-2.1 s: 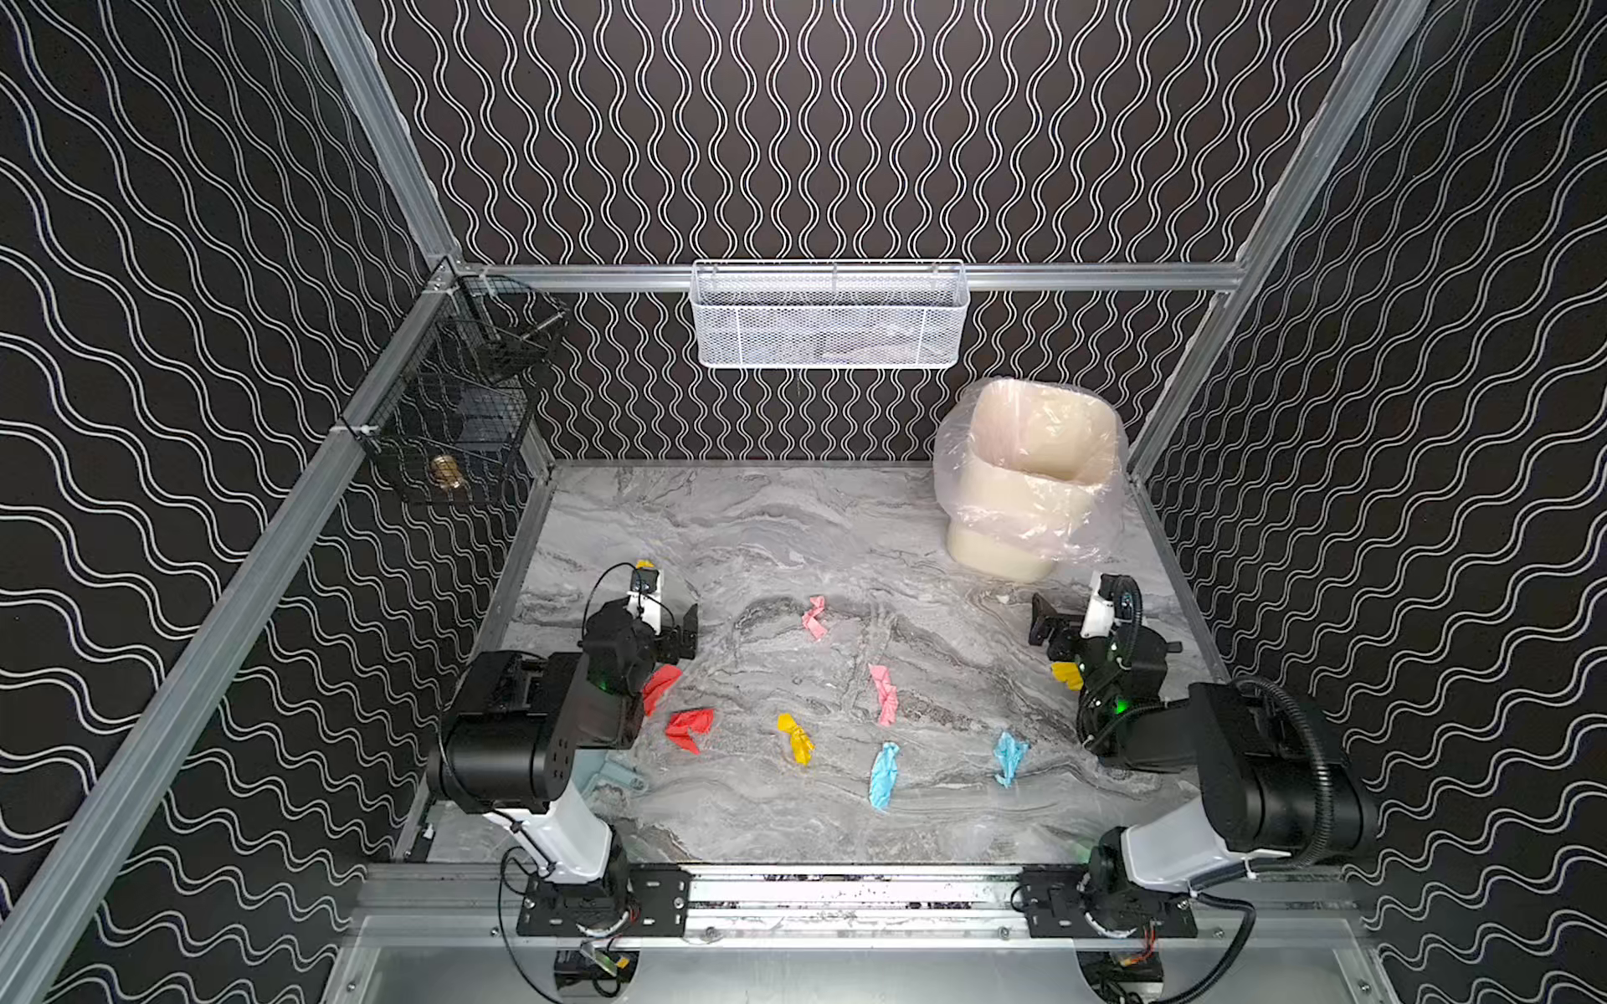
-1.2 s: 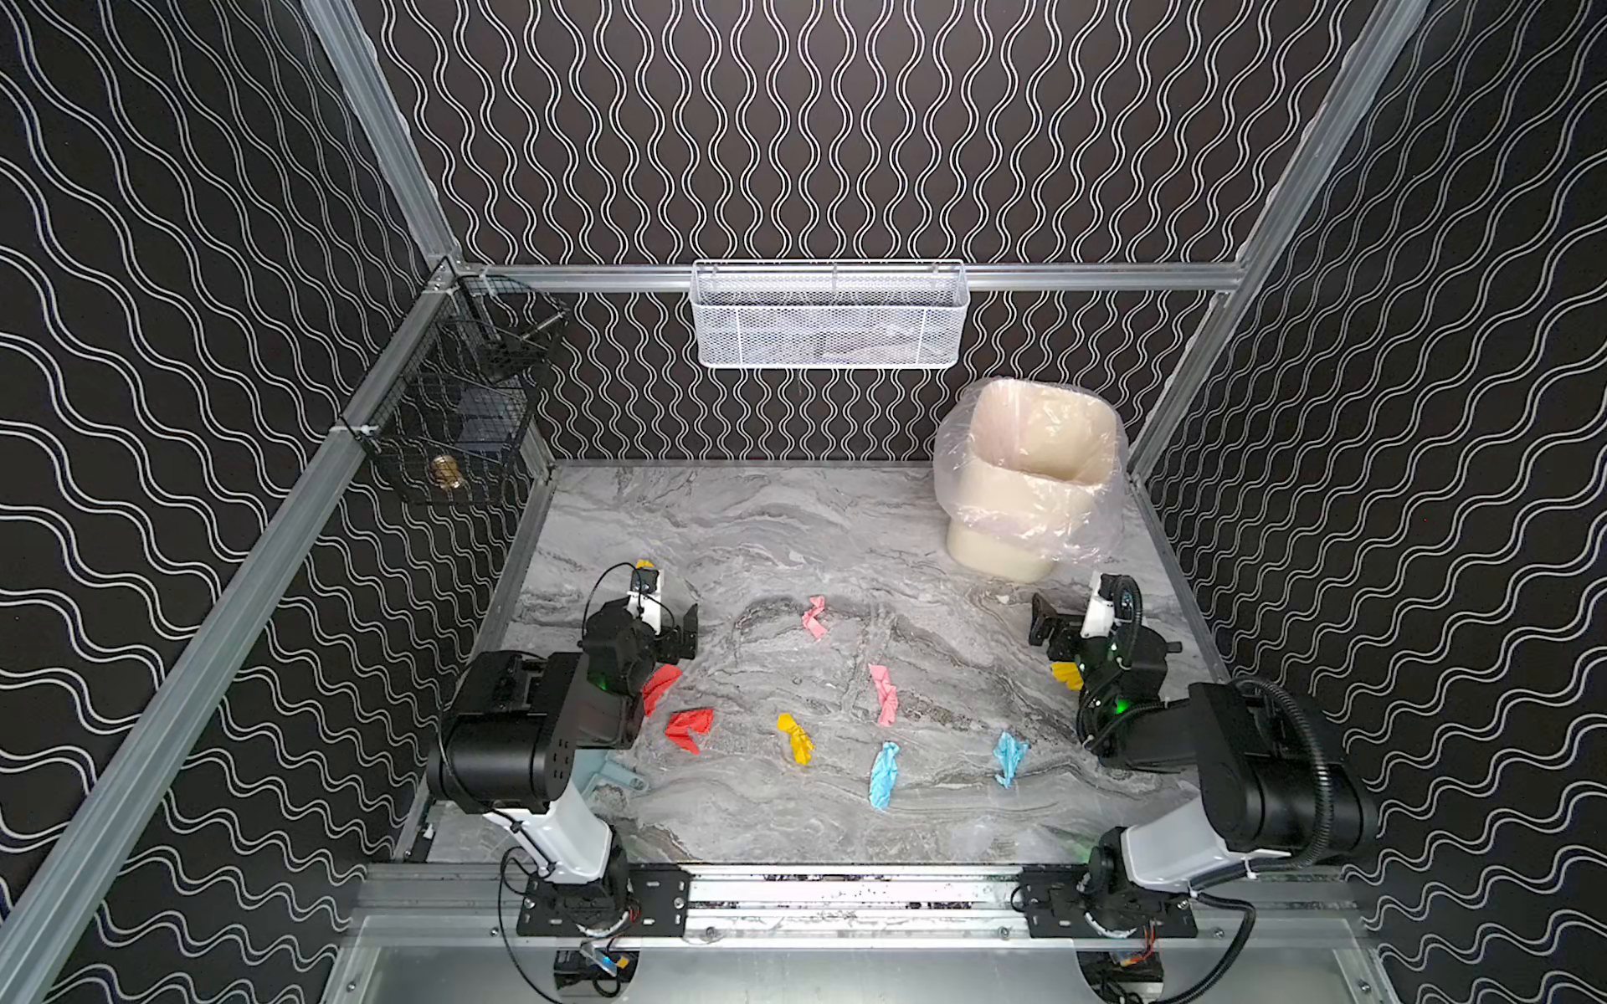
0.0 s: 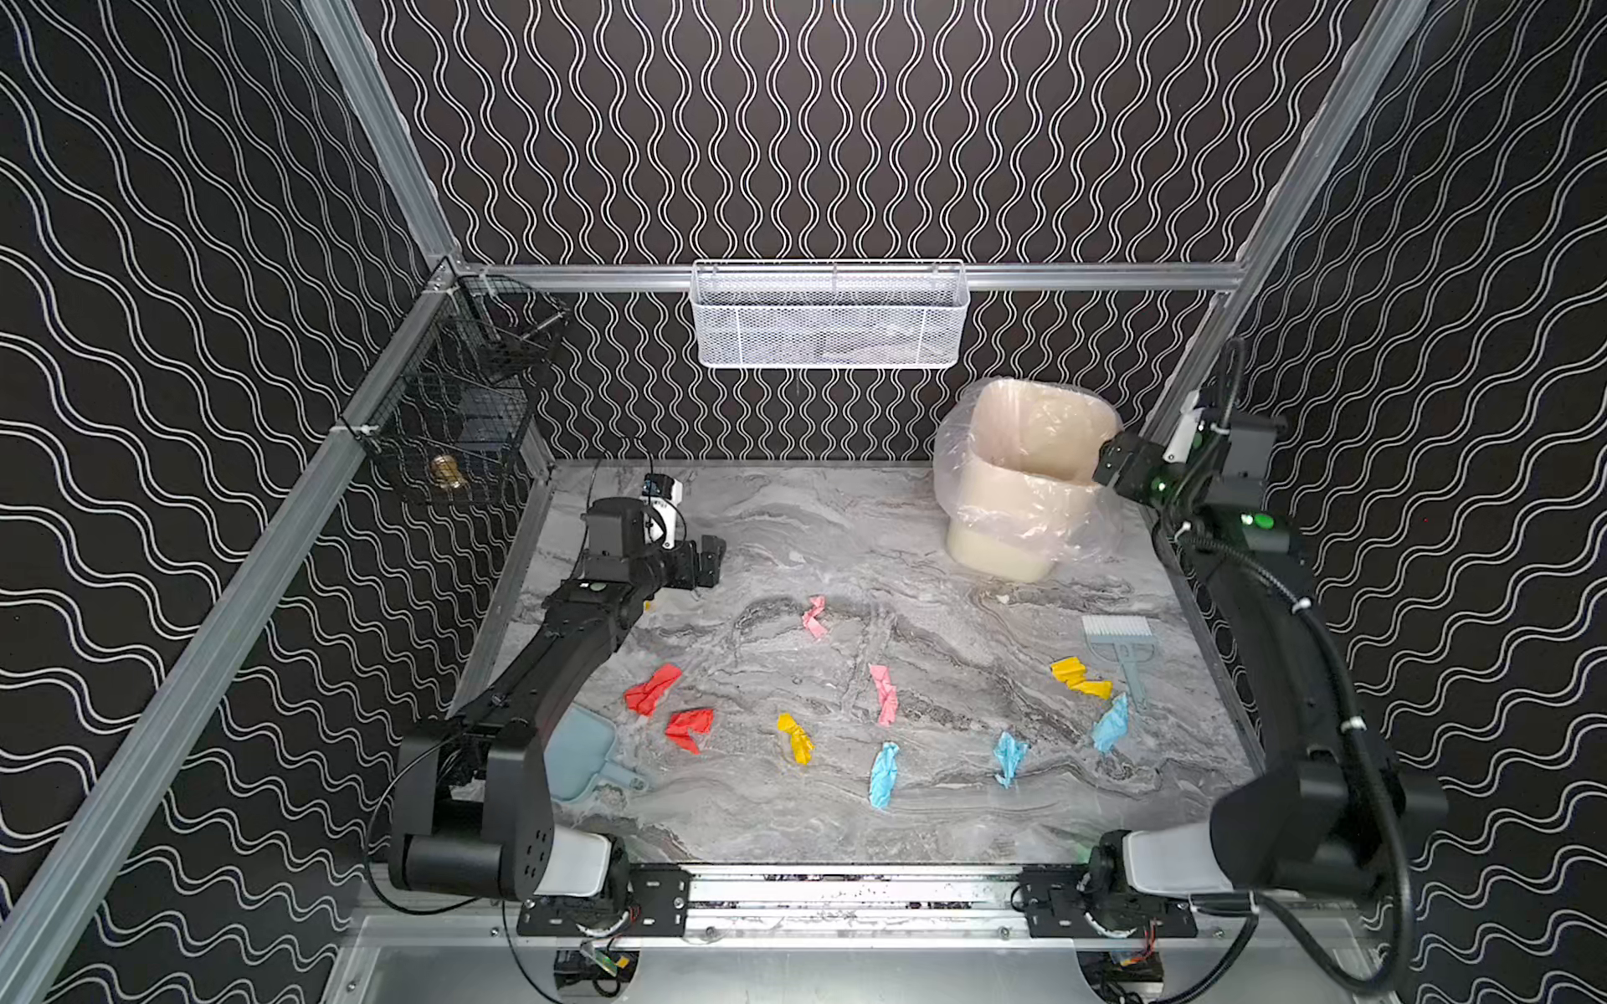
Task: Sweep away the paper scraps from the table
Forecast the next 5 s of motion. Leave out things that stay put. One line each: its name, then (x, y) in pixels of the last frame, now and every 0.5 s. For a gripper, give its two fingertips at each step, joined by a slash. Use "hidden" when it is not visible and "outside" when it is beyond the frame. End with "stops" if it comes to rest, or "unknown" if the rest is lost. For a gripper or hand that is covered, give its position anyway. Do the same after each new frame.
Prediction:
cream bin with plastic liner: (1029, 477) (1029, 477) (1027, 477) (1002, 479) (920, 484) (861, 488) (841, 489) stops
robot's left gripper: (666, 540)/(724, 545) (684, 537)/(738, 537) (689, 549)/(742, 549) (687, 559)/(741, 558) (684, 569)/(738, 569) (680, 584)/(736, 584) (680, 590)/(735, 591) (675, 586)/(731, 585) (684, 594)/(738, 590) (699, 601)/(751, 597) (708, 597)/(760, 594)
robot's right gripper: (1116, 446)/(1183, 468) (1111, 448)/(1150, 470) (1091, 464)/(1116, 478) (1065, 466)/(1081, 473) (974, 455)/(988, 460) (908, 448)/(921, 452) (892, 447)/(915, 455) (952, 437)/(987, 449) (1092, 565)/(1133, 593) (1138, 632)/(1177, 661) (1125, 658)/(1157, 680)

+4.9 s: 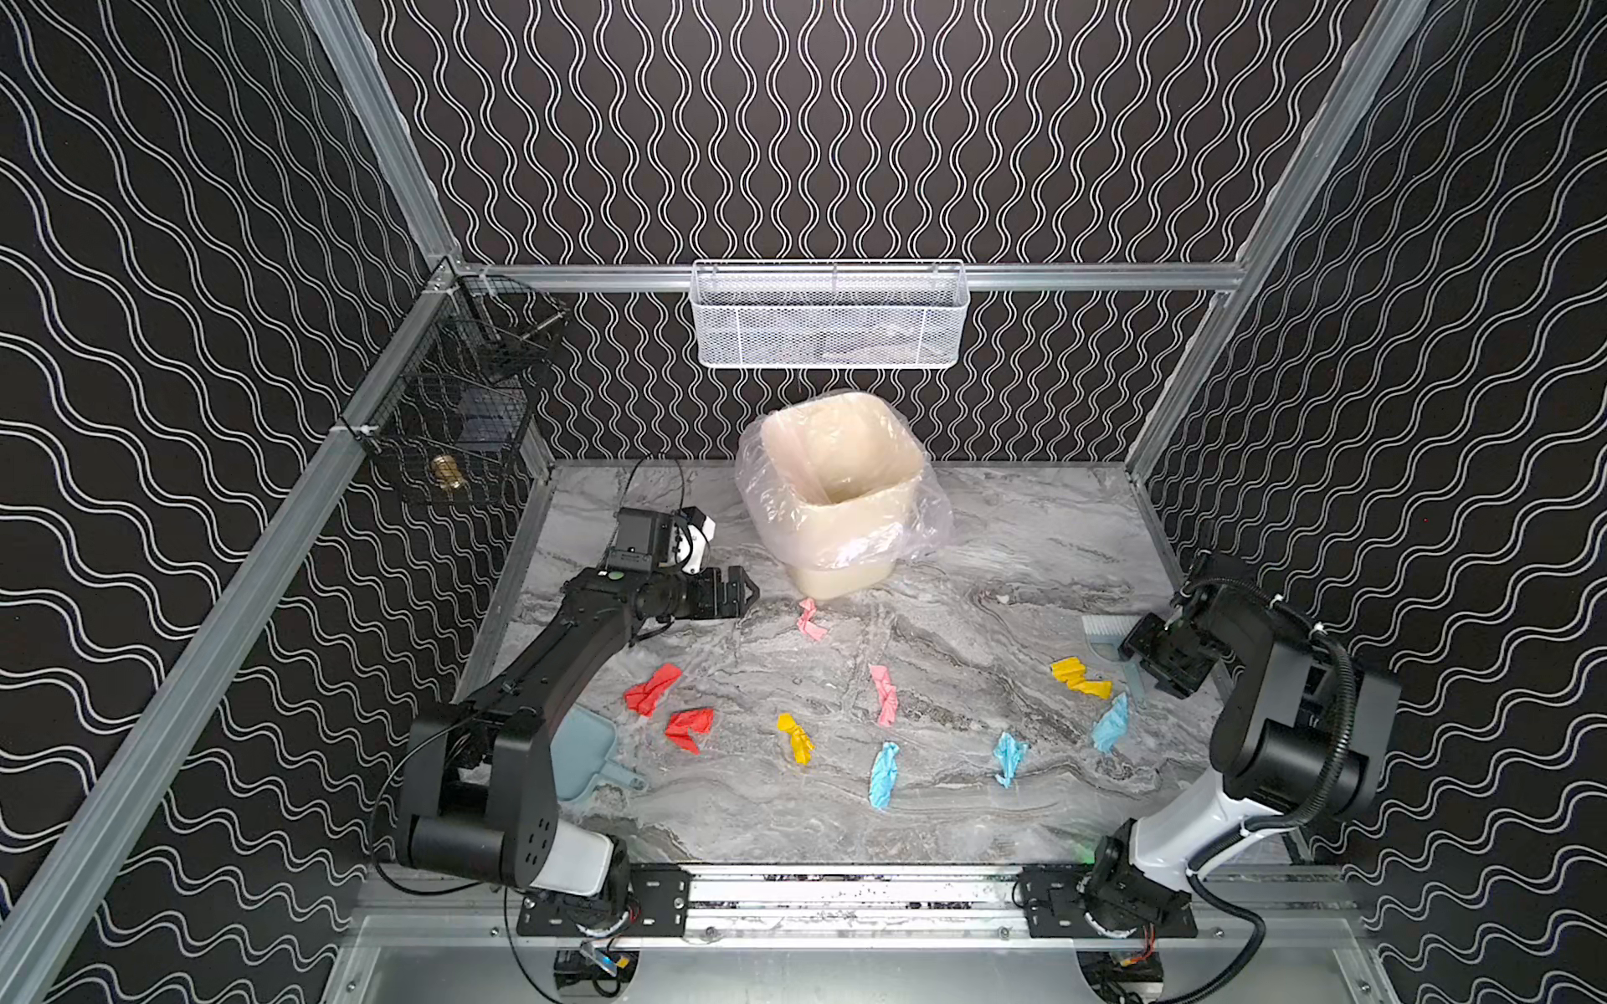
light blue hand brush: (1120, 643) (1117, 638) (1115, 635) (1115, 635) (1115, 635) (1114, 634) (1111, 631) (1096, 580) (1009, 507) (919, 485) (881, 490)
robot's left gripper: (706, 597)/(759, 594) (710, 597)/(762, 594) (707, 603)/(759, 600) (703, 612)/(756, 610) (704, 610)/(757, 608) (704, 610)/(757, 608) (704, 602)/(757, 601) (726, 584)/(780, 588) (781, 540)/(833, 551) (832, 509)/(864, 502) (849, 483)/(867, 478)
robot's right gripper: (1128, 654)/(1161, 677) (1118, 661)/(1146, 677) (1107, 653)/(1131, 666) (1108, 657)/(1124, 665) (1110, 660)/(1122, 666) (1112, 661)/(1121, 666) (1108, 654)/(1117, 658) (1103, 604)/(1112, 608) (997, 532)/(1007, 533) (916, 525)/(926, 524) (874, 533)/(883, 531)

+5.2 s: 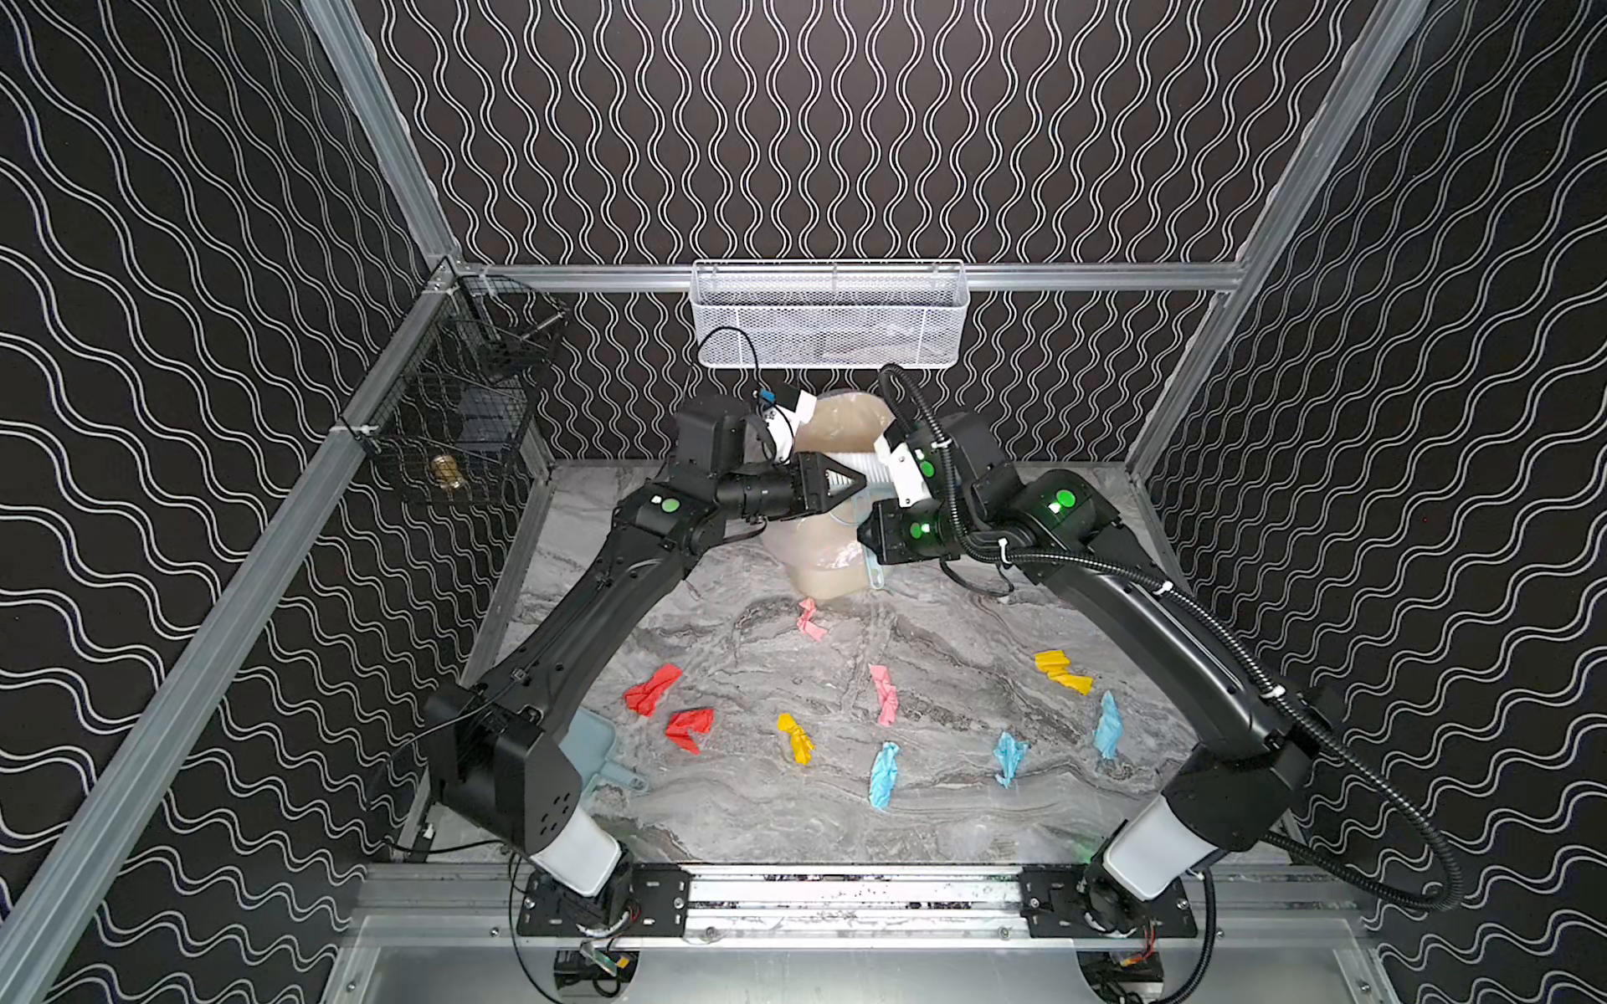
light blue hand brush: (866, 492) (846, 497) (837, 427) (832, 386) (837, 382) (839, 384) (841, 384) (904, 362) (951, 387) (974, 414) (988, 430)
robot's left gripper: (855, 483)/(865, 480) (842, 491)/(845, 490) (825, 416)/(828, 414) (824, 391)/(826, 388) (826, 388)/(828, 385) (828, 389)/(830, 386) (829, 388)/(830, 386) (771, 423)/(801, 394) (669, 551)/(721, 516) (619, 711)/(676, 663) (607, 783)/(656, 728)
robot's right gripper: (862, 531)/(872, 529) (860, 535)/(901, 526) (886, 490)/(914, 489) (892, 461)/(895, 460) (901, 453)/(901, 454) (900, 464)/(899, 465) (904, 462)/(904, 462) (962, 429)/(962, 429) (1015, 446)/(1015, 447) (1035, 478)/(1036, 479) (1048, 483)/(1048, 484)

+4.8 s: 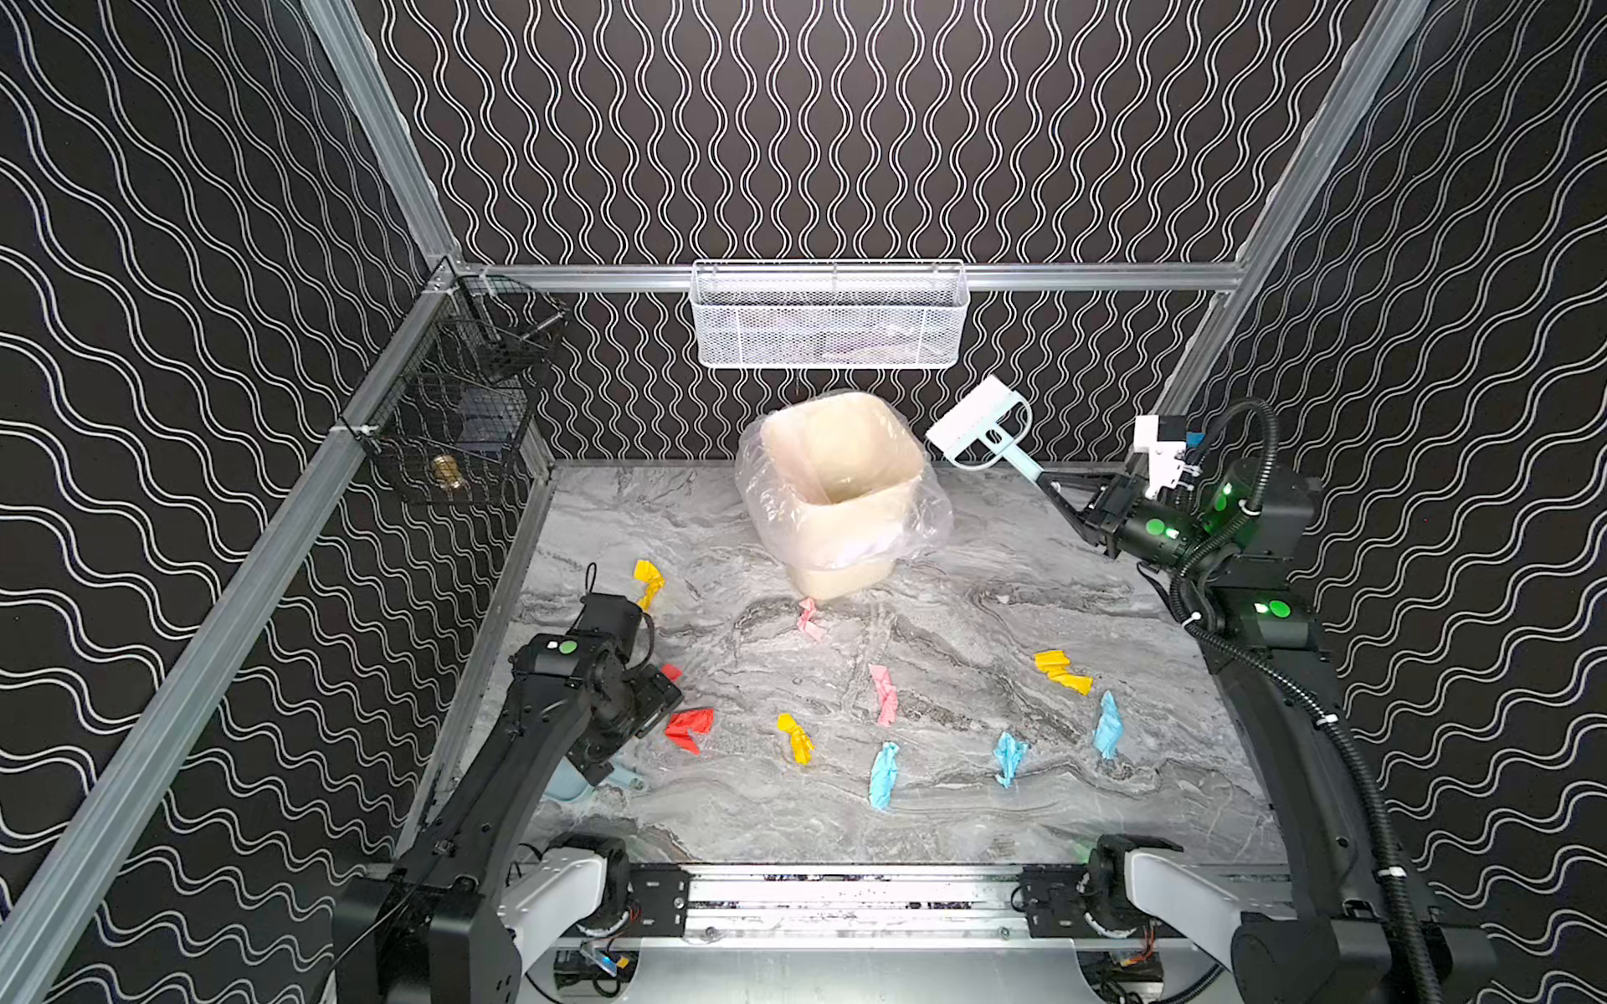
light blue hand brush: (987, 429) (989, 432) (989, 429) (989, 427) (989, 427) (987, 427) (987, 427) (990, 439) (1006, 486) (1033, 568) (1051, 656)
blue dustpan: (580, 758) (580, 758) hidden hidden hidden hidden hidden hidden hidden hidden (899, 730)
robot's left gripper: (612, 765)/(667, 710) (604, 797)/(645, 745) (599, 805)/(636, 761) (615, 808)/(649, 768) (619, 810)/(644, 773) (626, 800)/(645, 769) (631, 791)/(640, 777) (636, 760)/(645, 747) (672, 702)/(687, 696) (758, 732)/(772, 737) (840, 763)/(850, 776)
robot's right gripper: (1045, 482)/(1046, 483) (1049, 481)/(1049, 482) (1047, 477)/(1048, 478) (1047, 474)/(1048, 475) (1046, 474)/(1047, 475) (1046, 471)/(1046, 472) (1045, 471)/(1045, 472) (1045, 480)/(1045, 481) (1055, 515)/(1057, 517) (1079, 587)/(1081, 588) (1072, 653)/(1075, 654)

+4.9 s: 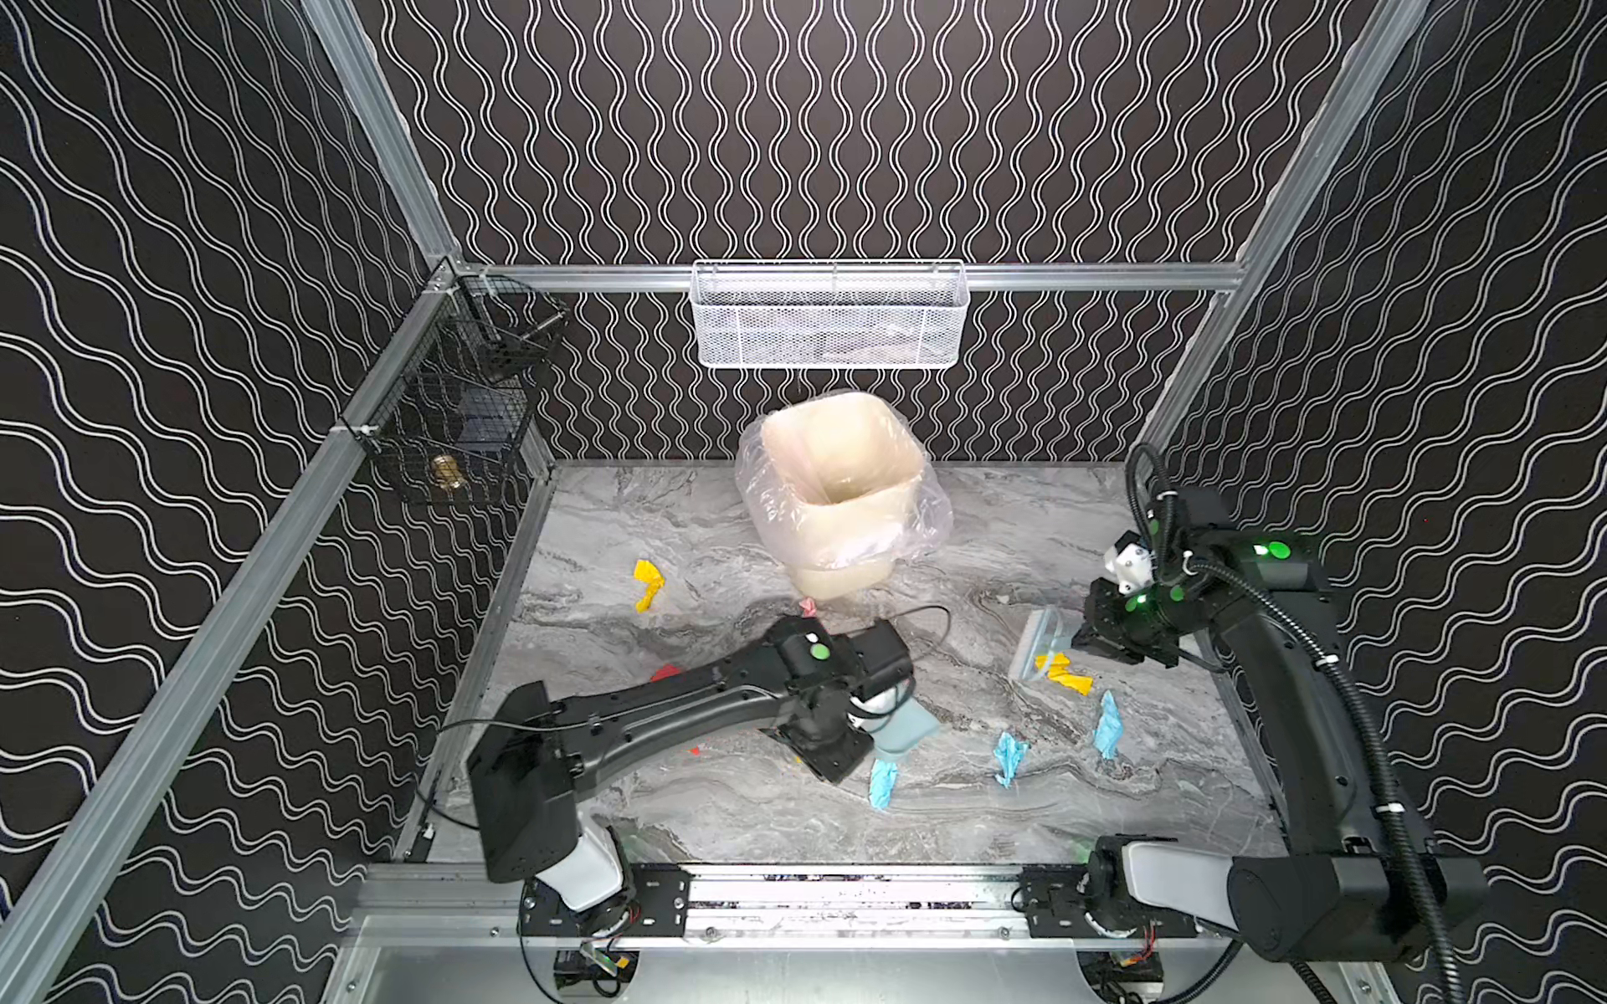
light blue hand brush: (1050, 645) (1057, 698) (1062, 728) (1050, 737) (1037, 744) (1012, 744) (1014, 707) (1027, 663) (1031, 631) (1033, 607) (1025, 618)
blue dustpan: (891, 725) (932, 750) (942, 776) (943, 779) (945, 779) (948, 778) (960, 763) (929, 697) (866, 602) (813, 520) (798, 484)
robot's left gripper: (824, 757)/(835, 769) (857, 760)/(864, 775) (867, 771)/(872, 786) (869, 774)/(874, 790) (869, 772)/(873, 787) (877, 769)/(881, 784) (881, 761)/(885, 777) (886, 734)/(893, 749) (837, 679)/(849, 692) (746, 576)/(762, 582) (738, 517)/(753, 524)
robot's right gripper: (1075, 642)/(1078, 643) (1078, 687)/(1081, 688) (1077, 715)/(1081, 715) (1067, 723)/(1070, 724) (1049, 728)/(1052, 728) (1019, 725)/(1022, 725) (1012, 716)/(1015, 716) (1086, 636)/(1088, 637) (1088, 622)/(1090, 623) (1074, 614)/(1076, 616) (1070, 619)/(1073, 620)

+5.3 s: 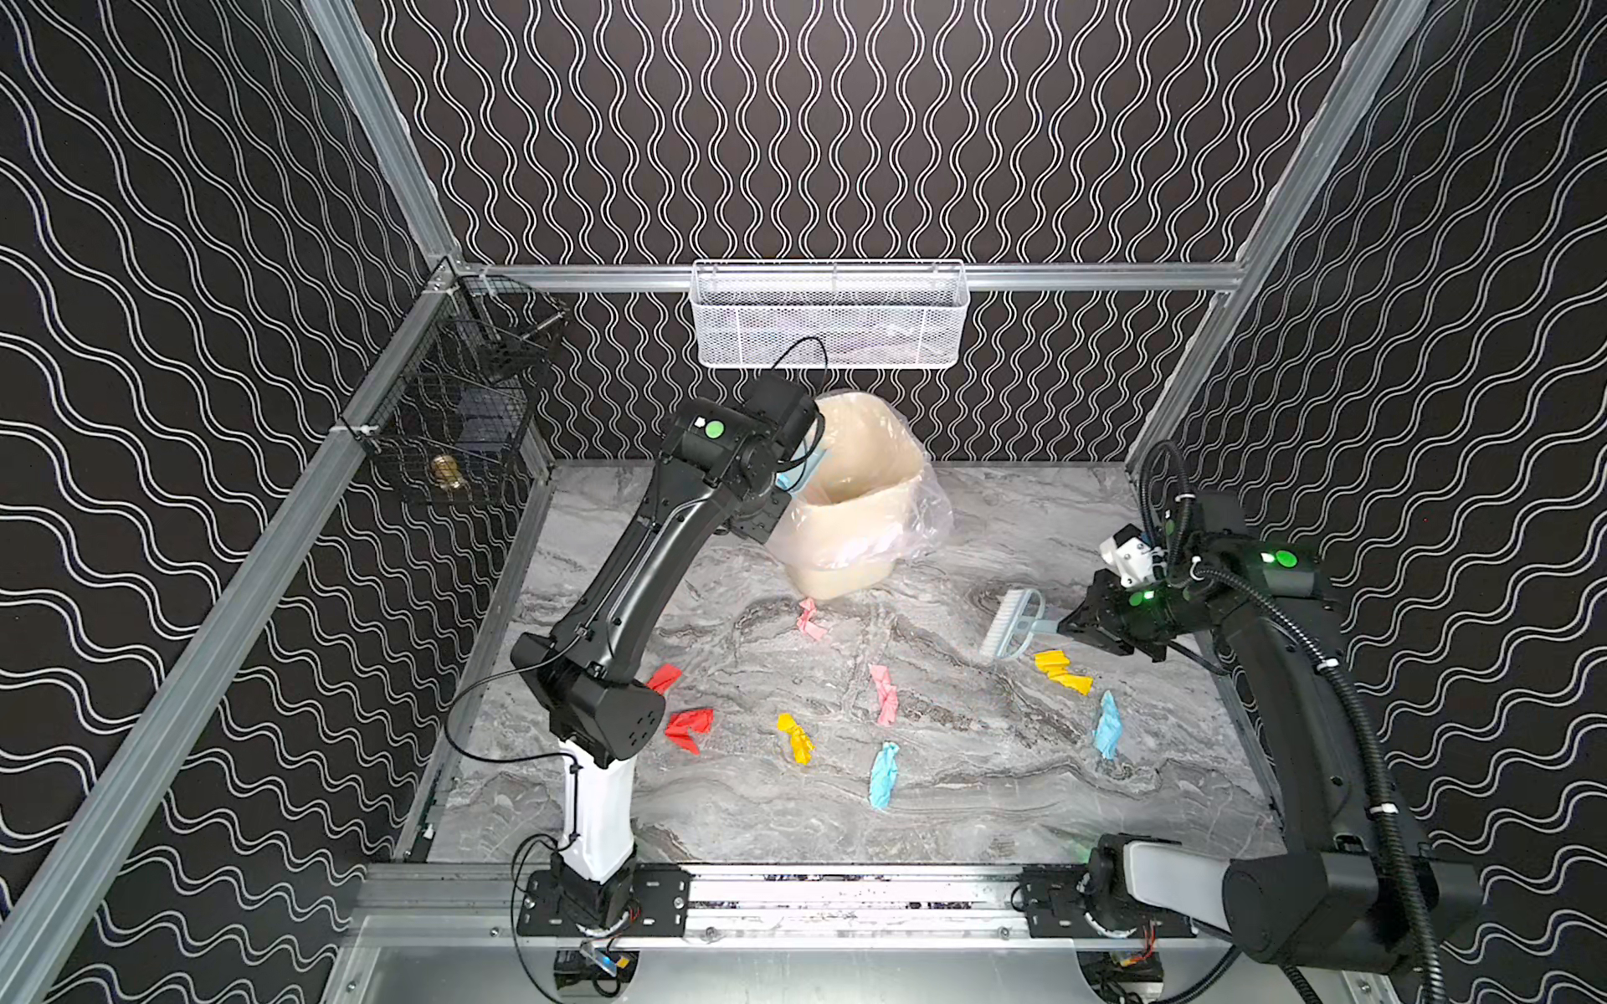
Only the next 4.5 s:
light blue hand brush: (1019, 625) (1012, 633) (1004, 640) (1009, 637) (1045, 616) (1109, 631) (1127, 636) (1110, 638) (1064, 627) (1063, 623)
blue dustpan: (788, 462) (795, 444) (801, 427) (813, 425) (862, 428) (923, 529) (954, 653) (968, 708) stops
yellow paper scrap: (1062, 670) (1062, 670) (1062, 670) (1062, 670) (1062, 670) (1062, 670) (1062, 670) (1059, 672) (1037, 667) (1018, 661)
robot's left gripper: (728, 509)/(742, 517) (736, 498)/(745, 510) (758, 456)/(759, 471) (758, 449)/(758, 464) (806, 461)/(810, 476) (854, 590)/(861, 605) (884, 686)/(890, 701) (897, 709)/(901, 724) stops
robot's right gripper: (1063, 628)/(1065, 629) (1047, 633)/(1050, 634) (1042, 638)/(1044, 639) (1041, 641)/(1044, 642) (1078, 618)/(1081, 619) (1137, 648)/(1141, 649) (1143, 632)/(1146, 633) (1113, 635)/(1116, 635) (1076, 629)/(1079, 628) (1094, 624)/(1098, 623)

